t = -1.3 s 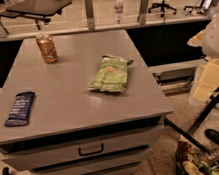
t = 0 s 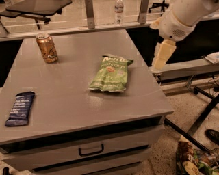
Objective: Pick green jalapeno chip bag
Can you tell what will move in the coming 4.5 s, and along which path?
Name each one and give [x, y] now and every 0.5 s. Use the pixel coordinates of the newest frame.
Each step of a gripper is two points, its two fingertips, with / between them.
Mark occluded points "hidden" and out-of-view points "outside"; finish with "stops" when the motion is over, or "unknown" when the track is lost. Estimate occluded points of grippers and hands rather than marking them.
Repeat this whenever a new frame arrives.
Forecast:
green jalapeno chip bag: [111, 74] [111, 74] [111, 74] [111, 74] [111, 74] [110, 73] [109, 72] [109, 72] [115, 68] [116, 63]
robot gripper: [151, 26]/[155, 72] [141, 27]/[145, 68] [131, 28]/[135, 64] [122, 35]/[132, 69] [118, 41]/[130, 72] [119, 52]/[125, 66] [119, 56]/[123, 62] [120, 54]/[122, 58] [126, 44]/[127, 48] [126, 36]/[127, 41]

